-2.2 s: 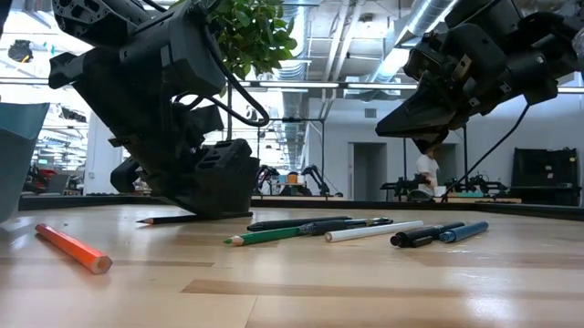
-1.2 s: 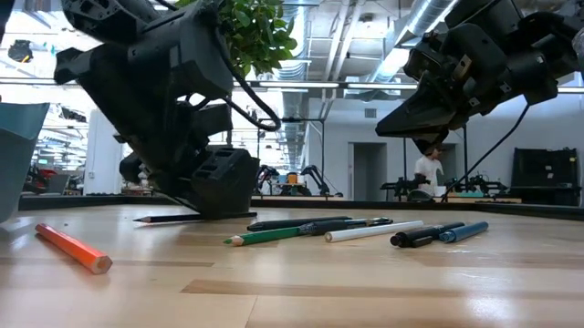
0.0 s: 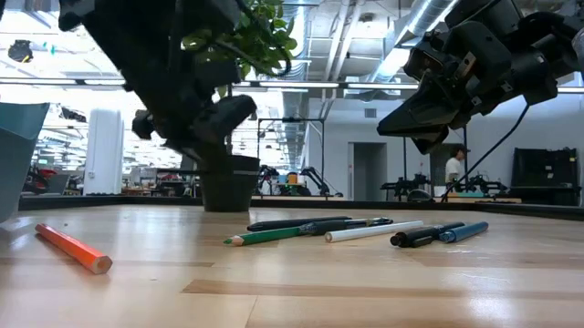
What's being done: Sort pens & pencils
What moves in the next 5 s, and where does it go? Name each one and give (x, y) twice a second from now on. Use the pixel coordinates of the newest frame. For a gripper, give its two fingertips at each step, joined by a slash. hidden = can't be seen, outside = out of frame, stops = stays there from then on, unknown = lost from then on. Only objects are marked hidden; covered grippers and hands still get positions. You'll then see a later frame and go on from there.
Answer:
black pencil: (203, 172) (213, 109) (194, 67) (151, 26) hidden hidden hidden hidden hidden hidden hidden
robot's left gripper: (225, 169)/(226, 169) (228, 107)/(230, 107) (214, 66)/(215, 65) (177, 29)/(177, 27) outside outside outside outside outside (108, 44)/(101, 39) (175, 66)/(177, 65)
robot's right gripper: (381, 126)/(379, 131) (381, 126)/(379, 131) (381, 126)/(379, 130) (380, 124)/(378, 129) (375, 111)/(373, 117) (372, 103)/(370, 109) (368, 88)/(366, 95) (368, 87)/(366, 93) (368, 87)/(366, 93) (362, 83)/(360, 89) (357, 97)/(356, 102)

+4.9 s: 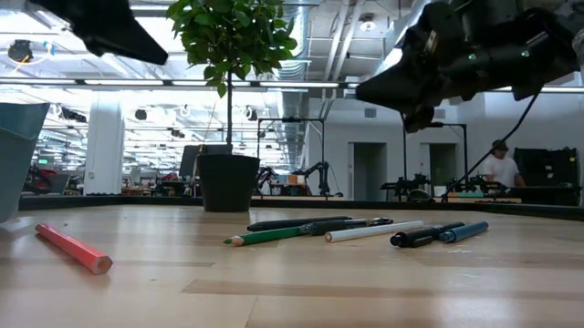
robot's left gripper: (168, 61)/(169, 60) (190, 75)/(192, 73) (198, 94)/(200, 93) (197, 96)/(199, 95) (195, 97)/(197, 96) (192, 101)/(194, 100) stops
robot's right gripper: (357, 91)/(357, 96) (365, 128)/(365, 131) (377, 133)/(375, 138) (359, 137)/(358, 140) (340, 178)/(339, 180) (325, 191)/(322, 192) (332, 200)/(328, 201) (341, 205)/(338, 207) (322, 188)/(320, 191) (321, 187)/(319, 190) (295, 162)/(294, 165)

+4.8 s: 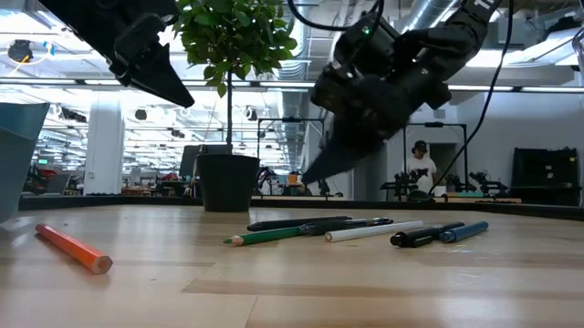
robot's left gripper: (190, 103)/(192, 103) (187, 107)/(188, 106) (185, 108)/(186, 108) (185, 109)/(186, 108) (183, 110)/(185, 109) (175, 117)/(177, 116) (175, 117)/(177, 116) (174, 118)/(175, 118) stops
robot's right gripper: (305, 176)/(304, 178) (298, 154)/(296, 158) (297, 153)/(294, 156) (301, 145)/(298, 150) (285, 99)/(281, 105) (305, 17)/(298, 24) (303, 19)/(300, 21) (306, 11)/(292, 28) (307, 126)/(296, 133) (336, 171)/(326, 173) (347, 217)/(338, 216)

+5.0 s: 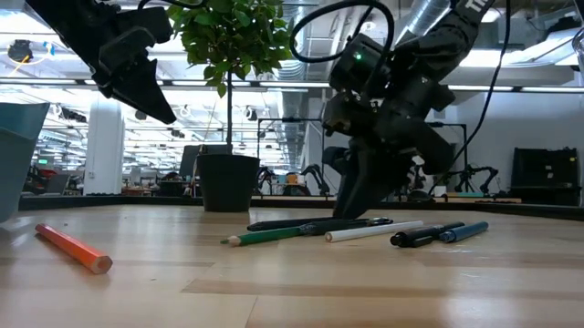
matte black pen: (299, 223) (284, 221) (266, 220) (266, 220) (265, 220) (262, 220) (261, 220) (259, 218) (241, 201) (221, 174) (237, 104)
robot's left gripper: (171, 120)/(173, 120) (170, 121)/(172, 120) (170, 121)/(172, 120) (170, 121)/(172, 121) (170, 121)/(172, 121) (170, 121)/(172, 121) (170, 121)/(172, 121) (163, 126)/(165, 125) (161, 127)/(163, 127) (152, 132)/(154, 133) (143, 129)/(144, 129)
robot's right gripper: (347, 217)/(338, 216) (333, 223)/(324, 222) (319, 225)/(311, 223) (316, 223)/(309, 221) (315, 223)/(309, 222) (314, 222)/(310, 222) (314, 222)/(310, 222) (309, 218)/(306, 218) (293, 202)/(290, 202) (275, 175)/(272, 176) (290, 99)/(287, 102)

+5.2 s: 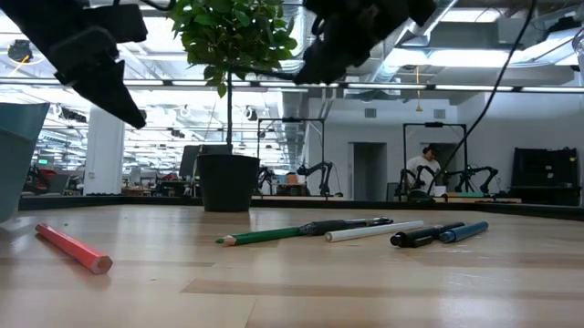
matte black pen: (251, 71) (266, 36) hidden hidden (575, 16) (576, 20) hidden hidden hidden hidden hidden
robot's left gripper: (142, 125)/(143, 125) (143, 123)/(144, 122) (147, 120)/(148, 119) (149, 118)/(150, 117) (158, 111)/(160, 110) (163, 107)/(164, 106) (163, 107)/(164, 106) (168, 102)/(169, 100) (173, 97)/(174, 94) (176, 93)/(178, 90) (177, 91)/(179, 88)
robot's right gripper: (302, 77)/(298, 81) (326, 48)/(321, 54) outside outside outside outside outside outside outside outside (499, 105)/(494, 104)

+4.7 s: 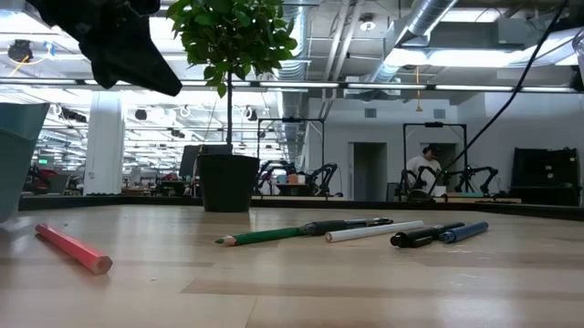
robot's left gripper: (178, 91)/(179, 87) (176, 93)/(177, 90) (174, 96)/(175, 93) (175, 95)/(176, 92) (175, 95)/(176, 93) (175, 95)/(176, 92) (175, 95)/(176, 93) (174, 96)/(176, 93) (172, 116)/(174, 115) (178, 112)/(180, 110) (186, 104)/(188, 102)
robot's right gripper: (579, 88)/(568, 90) (475, 110)/(471, 108) (464, 129)/(455, 133) (445, 144)/(434, 149) (422, 172)/(410, 176) (410, 185)/(400, 188) (400, 189)/(391, 191) (397, 215)/(389, 216) (380, 204)/(373, 206) (387, 207)/(379, 210) (379, 195)/(370, 197)

